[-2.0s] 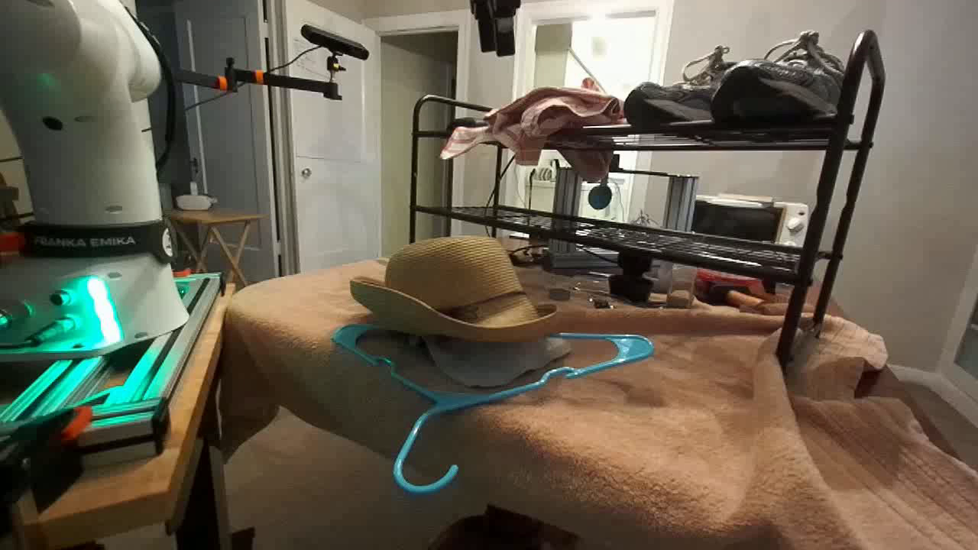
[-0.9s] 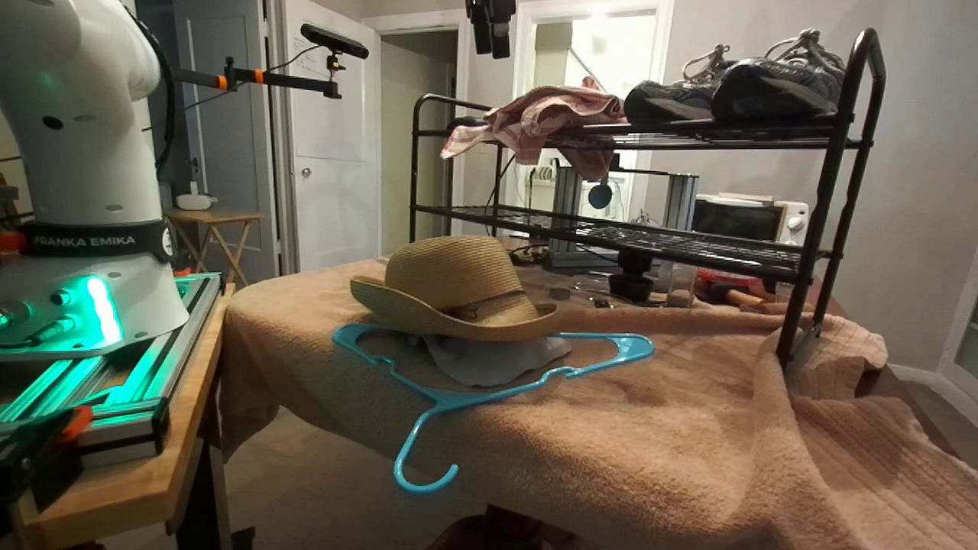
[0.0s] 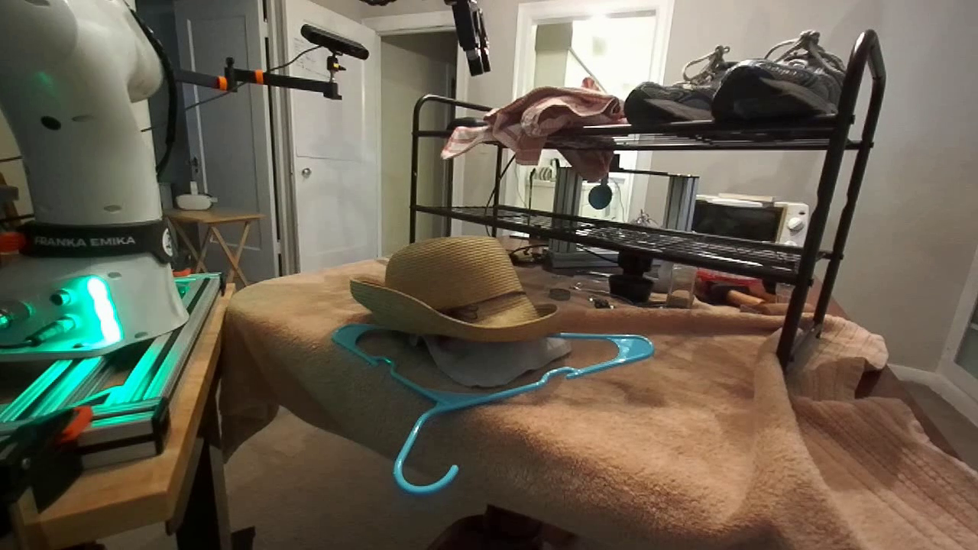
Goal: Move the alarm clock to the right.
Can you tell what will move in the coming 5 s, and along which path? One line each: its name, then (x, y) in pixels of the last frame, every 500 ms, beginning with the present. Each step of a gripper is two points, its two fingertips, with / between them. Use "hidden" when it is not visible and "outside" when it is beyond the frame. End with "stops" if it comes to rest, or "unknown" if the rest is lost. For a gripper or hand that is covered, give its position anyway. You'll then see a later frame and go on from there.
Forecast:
gripper: (478, 75)/(485, 73) (479, 78)/(485, 75) (471, 88)/(479, 86) (470, 100)/(480, 101) (490, 112)/(497, 112) (501, 122)/(508, 121) (501, 123)/(508, 122) (501, 132)/(508, 130) (505, 136)/(511, 136) (500, 130)/(506, 132) (502, 139)/(507, 141)

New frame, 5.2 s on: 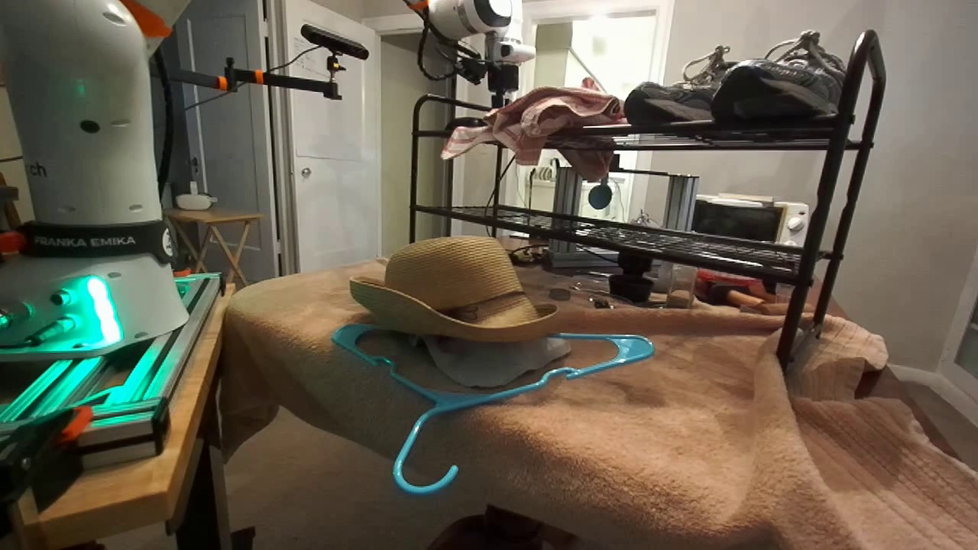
gripper: (502, 142)/(507, 143) (503, 144)/(506, 144) (502, 143)/(506, 144) (502, 143)/(506, 144) (501, 138)/(505, 139) (502, 126)/(505, 127) (502, 128)/(506, 129) (503, 135)/(506, 136) (505, 140)/(505, 140) (505, 137)/(506, 137) (507, 122)/(507, 122)

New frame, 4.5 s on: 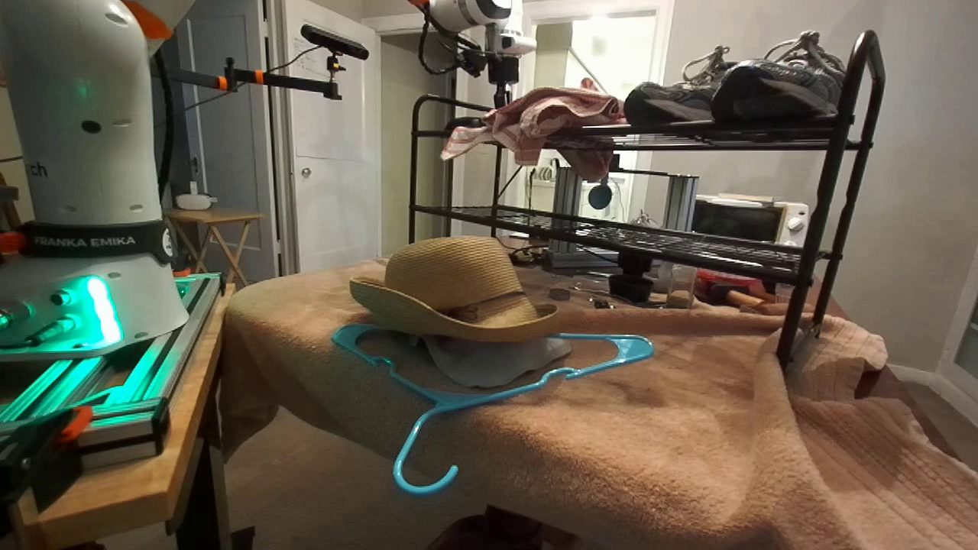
black round alarm clock: hidden hidden (481, 107) (488, 102) (496, 97) (503, 92) (501, 95) (500, 94) hidden hidden hidden
gripper: (505, 138)/(506, 138) (507, 123)/(507, 123) (510, 105)/(510, 105) (521, 90)/(521, 90) (529, 84)/(529, 84) (538, 94)/(538, 95) (537, 101)/(536, 102) (523, 95)/(522, 96) (534, 117)/(533, 117) (549, 110)/(534, 114) (566, 69)/(537, 77)

